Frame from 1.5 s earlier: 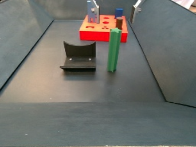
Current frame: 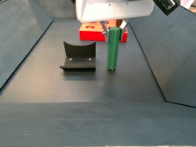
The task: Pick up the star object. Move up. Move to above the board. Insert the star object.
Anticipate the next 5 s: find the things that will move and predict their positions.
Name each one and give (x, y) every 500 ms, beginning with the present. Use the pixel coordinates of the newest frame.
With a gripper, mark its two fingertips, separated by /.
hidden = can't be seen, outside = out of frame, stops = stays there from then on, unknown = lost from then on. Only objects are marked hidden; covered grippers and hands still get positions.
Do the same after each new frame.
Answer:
green star peg: (113, 49) (113, 47) (113, 44) (116, 29) (118, 15) (113, 4) (110, 2) hidden hidden hidden hidden
gripper: (108, 42)/(119, 40) (108, 41)/(118, 39) (107, 38)/(118, 36) (110, 21)/(123, 19) outside outside outside outside outside outside outside

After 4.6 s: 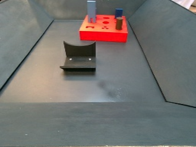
green star peg: hidden hidden (111, 3) (112, 4) (116, 5) (117, 6) (117, 7) (117, 8) (118, 8) (119, 9) (119, 10)
gripper: outside outside outside outside outside outside outside outside outside outside (115, 0)/(121, 1)

